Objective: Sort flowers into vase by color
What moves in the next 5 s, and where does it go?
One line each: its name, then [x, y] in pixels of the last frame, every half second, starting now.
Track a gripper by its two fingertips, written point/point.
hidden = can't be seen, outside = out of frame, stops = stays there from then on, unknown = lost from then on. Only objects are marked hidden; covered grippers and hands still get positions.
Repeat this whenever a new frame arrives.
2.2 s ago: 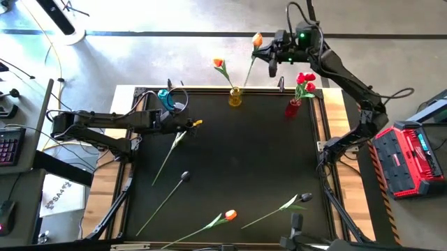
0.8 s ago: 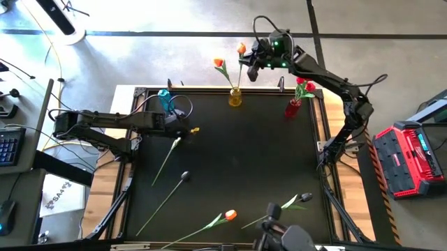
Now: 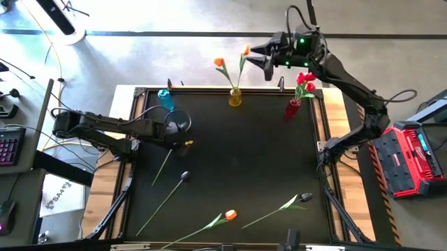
black tulip with leaves: [173, 147] [173, 147] [171, 148] [186, 140] [203, 100] [189, 60] [164, 43] [160, 50] [157, 55] [155, 60] [154, 63]
robot's left gripper: [175, 146]/[179, 148] [170, 147]/[174, 149] [168, 152]/[169, 153] [186, 146]/[186, 146] [207, 110]/[207, 110] [191, 69]/[191, 69] [169, 53]/[169, 53] [162, 61]/[162, 61] [158, 65]/[158, 65] [156, 68]/[156, 68] [155, 70]/[156, 70]
robot's right gripper: [248, 58]/[251, 50] [241, 85]/[242, 77] [242, 90]/[243, 82] [246, 97]/[246, 89] [246, 85]/[247, 77] [248, 57]/[252, 50] [256, 48]/[260, 42] [254, 52]/[256, 46] stops

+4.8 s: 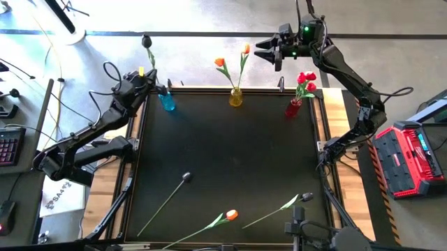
black tulip with leaves: [153, 63] [153, 65] [153, 69] [162, 84] [164, 88] stops
black tulip without leaves: [168, 200] [168, 200] [168, 200] [168, 200] [168, 200] [168, 200] [168, 200] [168, 200] [168, 200] [169, 201] [182, 184]
robot's left gripper: [156, 70]/[156, 70] [155, 71]/[157, 72] [154, 73]/[162, 75] [161, 87]/[168, 90] [161, 94]/[168, 96] [166, 115]/[171, 118] [172, 147]/[176, 150] [176, 169]/[180, 172] [177, 185]/[181, 189] [180, 187]/[180, 187] [194, 178]/[194, 178]

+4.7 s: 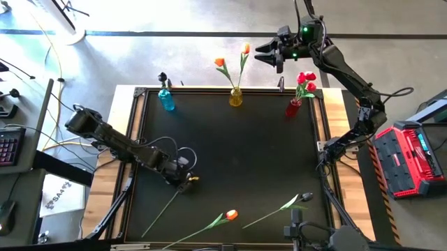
black tulip without leaves: [170, 202] [191, 168] [188, 116] [184, 67] [171, 53] [165, 51] [165, 56] [156, 57] [153, 58] [159, 67] [161, 73]
robot's left gripper: [184, 187]/[184, 187] [200, 151]/[200, 151] [189, 93]/[189, 93] [183, 58]/[183, 58] [171, 36]/[171, 36] [164, 42]/[164, 42] [165, 47]/[165, 47] [151, 46]/[151, 46] [150, 46]/[150, 46] [156, 58]/[156, 58] [157, 60]/[162, 63]

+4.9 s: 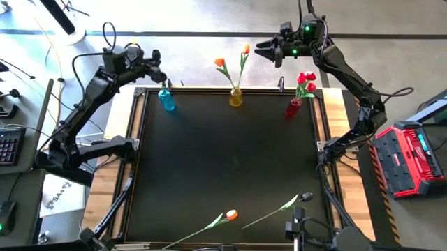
black tulip without leaves: [161, 72] [163, 76] [164, 80] [164, 82] [165, 85] stops
robot's left gripper: [157, 60]/[160, 62] [160, 63]/[166, 67] [163, 66]/[169, 70] [162, 71]/[167, 74] [161, 70]/[167, 73] [164, 70]/[169, 74] [159, 73]/[168, 80] [158, 68]/[167, 75] [163, 58]/[172, 69] [165, 55]/[176, 68] [214, 79]/[221, 93]
robot's right gripper: [255, 50]/[257, 46] [255, 50]/[257, 46] [255, 48]/[257, 44] [256, 44]/[258, 40] [256, 45]/[258, 40] [255, 48]/[257, 42] [255, 52]/[257, 47] [255, 56]/[257, 52] [256, 58]/[257, 53] [267, 52]/[268, 47] [276, 59]/[275, 54]

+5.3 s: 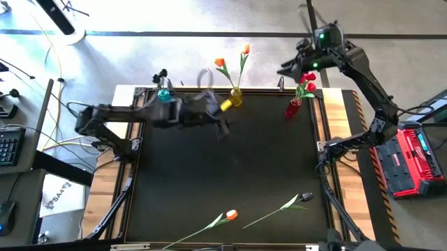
black tulip with leaves: [283, 208] [283, 208] [283, 208] [283, 208] [283, 208] [283, 208] [281, 210] [270, 204] [256, 190] [252, 189] [248, 187]
robot's left gripper: [235, 105]/[240, 117] [235, 120]/[241, 129] [233, 145]/[237, 156] [234, 151]/[236, 162] [234, 163]/[237, 174] [238, 168]/[241, 178] [237, 168]/[241, 178] [245, 178]/[246, 189] [246, 180]/[245, 192] [247, 180]/[246, 187] [245, 186]/[245, 188]
robot's right gripper: [277, 72]/[281, 67] [282, 99]/[287, 92] [283, 149]/[293, 145] [288, 185]/[293, 176] [302, 202]/[302, 193] [300, 202]/[298, 193] [299, 202]/[298, 199] [291, 206]/[291, 206] [273, 188]/[273, 188] [269, 191]/[269, 191] [267, 191]/[267, 191]

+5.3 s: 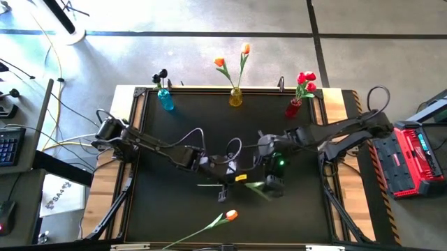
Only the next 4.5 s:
black tulip with leaves: [246, 186] [260, 162] [260, 114] [257, 119] [256, 119] [256, 125] [256, 131] [258, 137] [257, 132] [218, 93]
robot's left gripper: [246, 185]/[246, 185] [260, 165]/[260, 165] [257, 120]/[257, 120] [257, 122]/[257, 122] [257, 125]/[257, 125] [257, 132]/[257, 132] [257, 132]/[259, 136] [260, 138]/[261, 143] [259, 136]/[259, 137] [219, 98]/[219, 98]
robot's right gripper: [262, 189]/[262, 188] [273, 140]/[270, 132] [279, 132]/[277, 123] [260, 128]/[257, 120] [256, 119]/[255, 116] [255, 123]/[255, 123] [256, 131]/[256, 131] [257, 136]/[257, 136] [258, 135]/[256, 132] [265, 122]/[265, 116]

